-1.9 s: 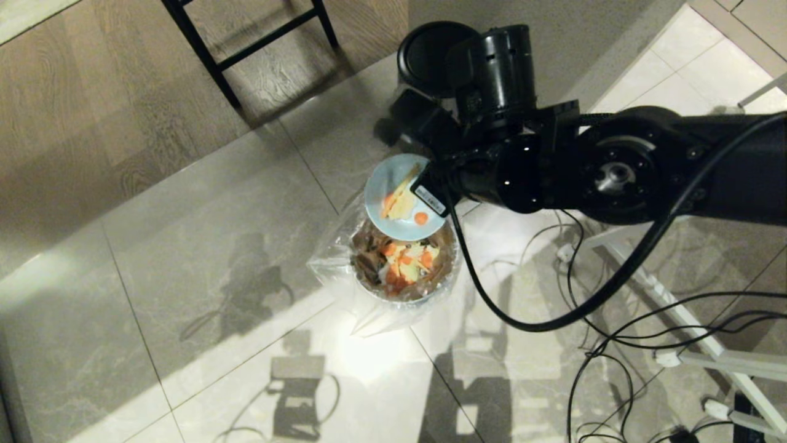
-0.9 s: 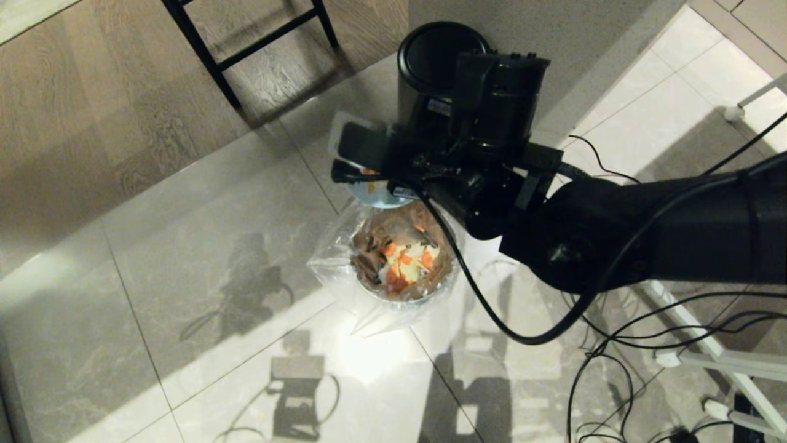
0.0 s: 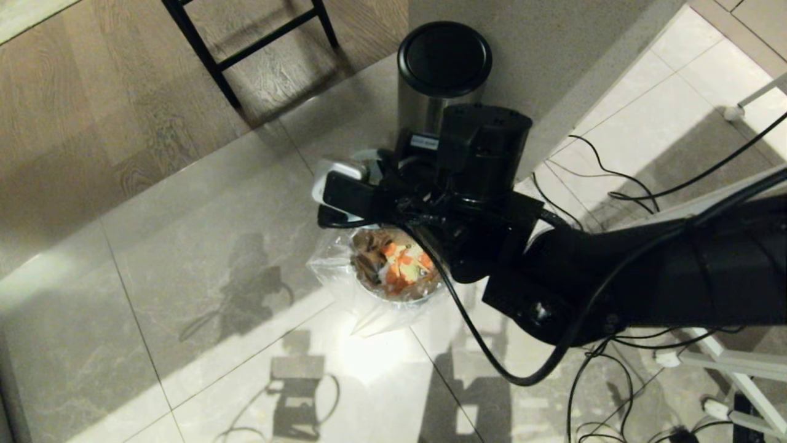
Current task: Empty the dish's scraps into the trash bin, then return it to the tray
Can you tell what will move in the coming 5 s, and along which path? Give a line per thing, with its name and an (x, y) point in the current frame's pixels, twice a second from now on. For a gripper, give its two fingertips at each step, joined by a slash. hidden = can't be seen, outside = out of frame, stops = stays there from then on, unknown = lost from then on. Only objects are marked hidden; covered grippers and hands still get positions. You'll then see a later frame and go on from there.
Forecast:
light blue bowl: (371, 190) (372, 208) (384, 219) (391, 217) (389, 194) (384, 178) (390, 187) (397, 188) (402, 183) (411, 175) (419, 174)
yellow and orange food scraps: (370, 192) (369, 209) (381, 220) (389, 219) (387, 199) (385, 197) (398, 250) (402, 262) stops
robot's right gripper: (377, 154)/(378, 152) (370, 174)/(370, 172) (381, 195)/(382, 193) (391, 193)/(391, 191) (385, 176)/(384, 174) (372, 159)/(371, 157) (373, 180)/(373, 179) (376, 188)/(375, 187) (383, 181)/(382, 181) (396, 172)/(395, 172) (403, 168)/(402, 167)

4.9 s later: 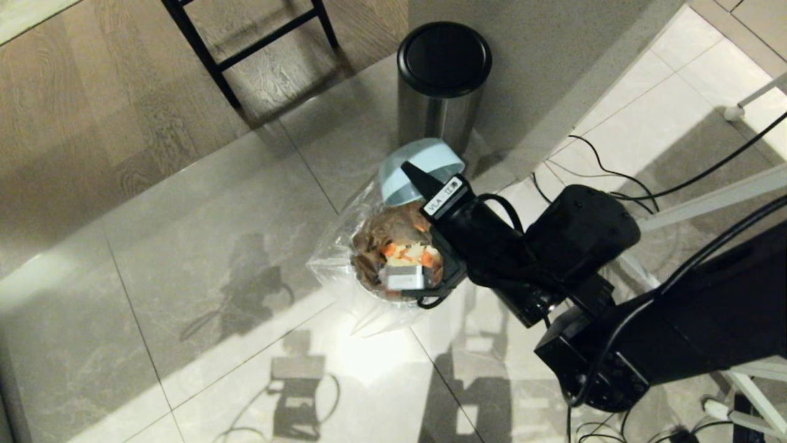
light blue bowl: (421, 172) (408, 183) (399, 190) (396, 191) (392, 192) (401, 194) (417, 197) (433, 200) (431, 243) (439, 273) (448, 256)
robot's right gripper: (404, 166)/(403, 165) (399, 175)/(398, 174) (374, 194)/(373, 194) (370, 204)/(369, 203) (374, 195)/(373, 195) (388, 183)/(387, 182) (420, 159)/(420, 157) (438, 170)/(439, 168) (441, 235)/(442, 233) (468, 256)/(469, 255) (466, 216)/(468, 215)

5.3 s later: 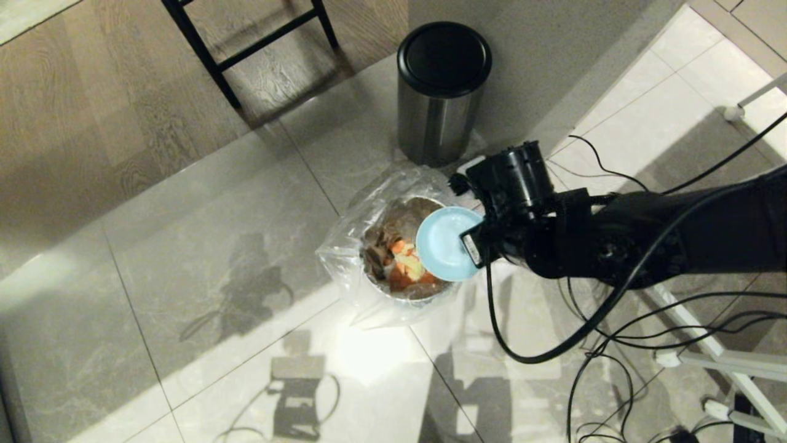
light blue bowl: (454, 244) (481, 255) (506, 238) (528, 226) (548, 227) (568, 231) (605, 261) (642, 292) (703, 345) (734, 386) (751, 400)
robot's right gripper: (481, 227)/(483, 226) (519, 248)/(521, 248) (550, 237)/(552, 237) (567, 218)/(569, 217) (595, 229)/(597, 228) (606, 223)/(608, 222) (639, 242)/(641, 241) (684, 285)/(686, 285) (763, 351)/(766, 351) outside outside

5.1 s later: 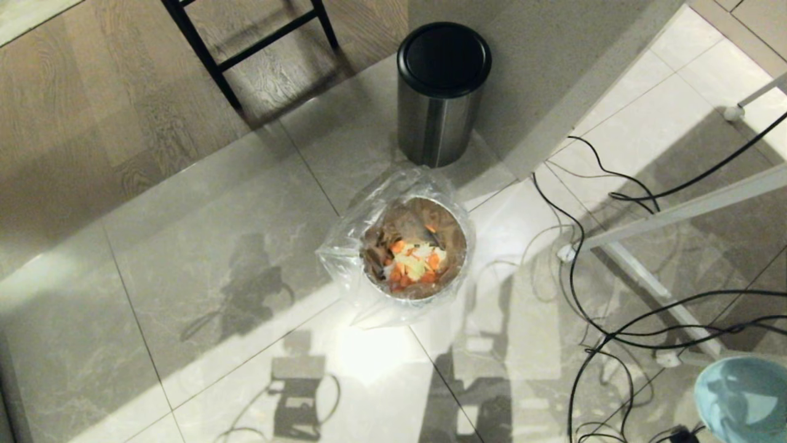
light blue bowl: (753, 401) (763, 434) (765, 441) (773, 435) (770, 433) (761, 435) (753, 438) stops

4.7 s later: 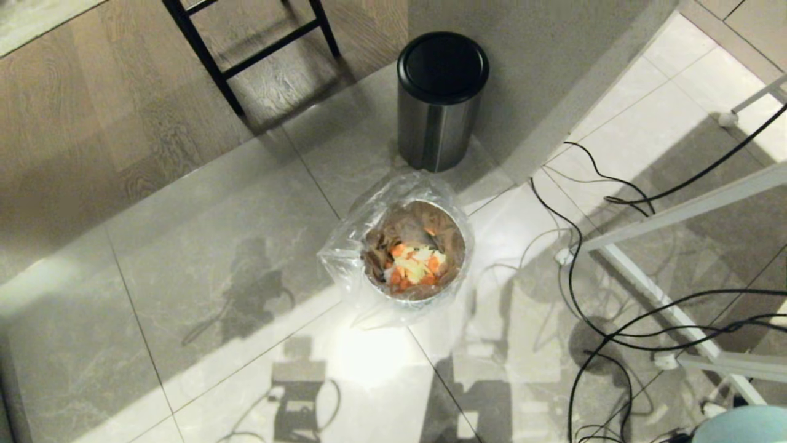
yellow and orange food scraps: (412, 266) (412, 281) (412, 294) (412, 309) (411, 325) (410, 340) (409, 348) (409, 352) (408, 357) hidden hidden
open trash bin with clear liner: (412, 253) (411, 264) (411, 278) (411, 295) (411, 313) (410, 330) (409, 339) (409, 344) (409, 349) (439, 353) (469, 356)

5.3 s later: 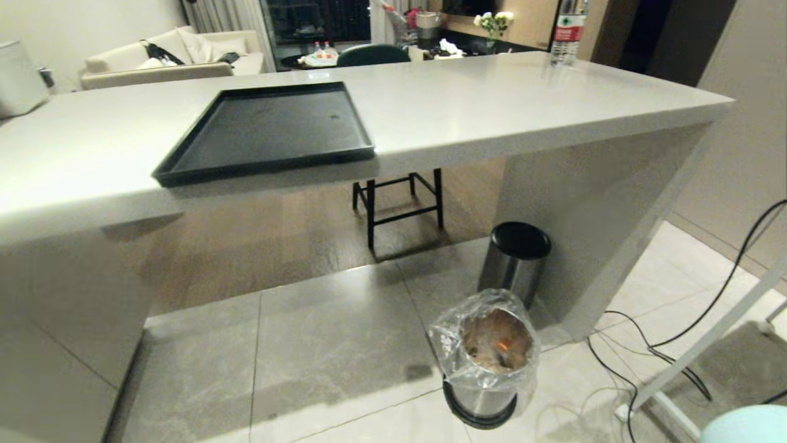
open trash bin with clear liner: (489, 358) (528, 370) (562, 380) (562, 380) (562, 380) (562, 380) (561, 382) (557, 388) (549, 397) (542, 407) (536, 413)

